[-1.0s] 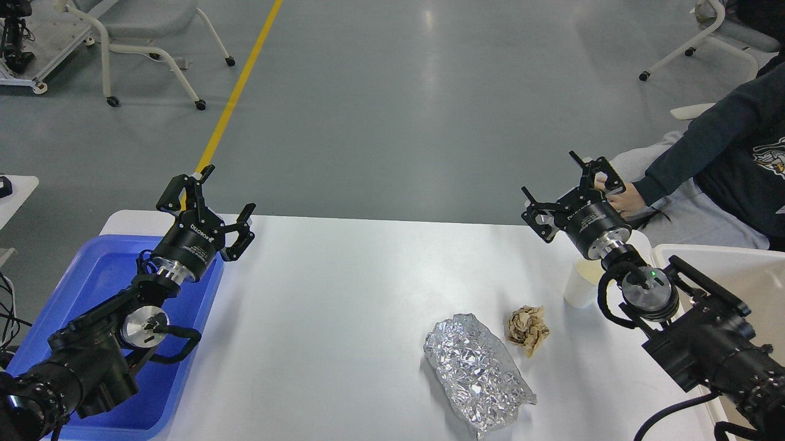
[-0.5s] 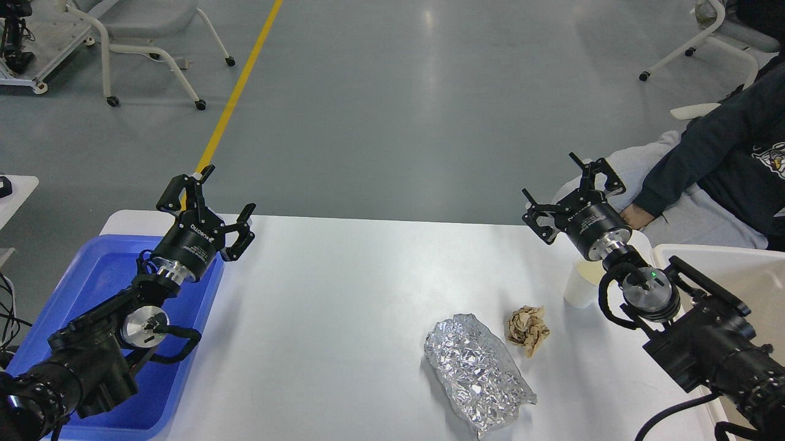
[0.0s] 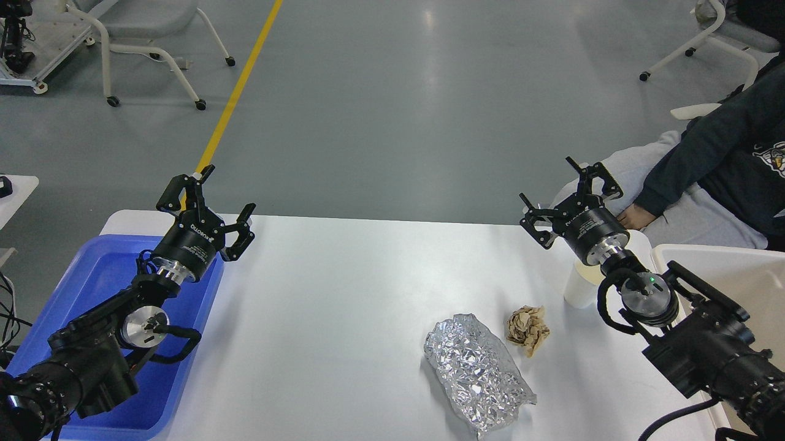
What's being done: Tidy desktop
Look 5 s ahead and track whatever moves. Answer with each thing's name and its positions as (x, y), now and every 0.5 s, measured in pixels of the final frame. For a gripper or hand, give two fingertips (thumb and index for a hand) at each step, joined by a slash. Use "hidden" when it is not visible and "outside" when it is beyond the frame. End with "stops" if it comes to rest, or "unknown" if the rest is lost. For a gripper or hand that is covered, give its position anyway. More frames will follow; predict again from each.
white paper cup: (591, 279) (591, 279) (591, 279) (591, 279) (591, 279) (591, 279) (590, 279) (589, 278) (591, 276) (599, 241) (607, 205)
robot's right gripper: (570, 160)/(528, 191) (573, 147)/(531, 184) (562, 170)/(549, 217) (589, 200)/(613, 231) (605, 226)/(641, 246) (595, 244)/(636, 257) (587, 252)/(627, 262) (586, 260)/(622, 268) (605, 264)/(605, 264) (595, 251)/(595, 251) (618, 197)/(618, 197)

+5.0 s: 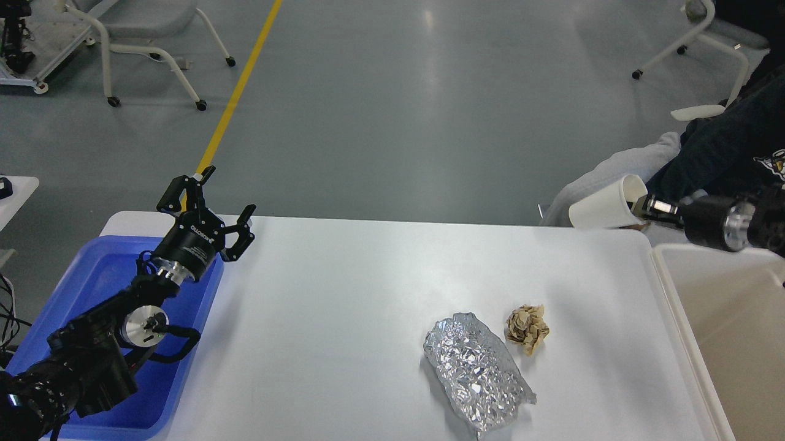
white paper cup: (607, 205) (694, 171) hidden hidden (779, 303) (774, 330) hidden hidden hidden hidden hidden
hand on the left: outside (630, 227)/(621, 228) (644, 200)/(634, 204) (599, 172)/(591, 175) outside (623, 157)/(611, 159) (656, 178)/(633, 170) (651, 170)/(628, 162) (656, 171)/(635, 165) (661, 175)/(648, 176) (662, 176)/(651, 180)
hand on the right: outside outside (710, 184)/(694, 190) (776, 234)/(770, 246) outside (737, 200)/(723, 208) (667, 190)/(648, 195) (659, 181)/(638, 188) (659, 178)/(640, 185) (663, 176)/(650, 186) (665, 175)/(654, 186)
robot's right gripper: (618, 197)/(618, 197) (696, 154)/(696, 154) outside outside outside outside outside/(778, 376) outside/(764, 302) (706, 122)/(658, 161) (605, 126)/(558, 160) unknown

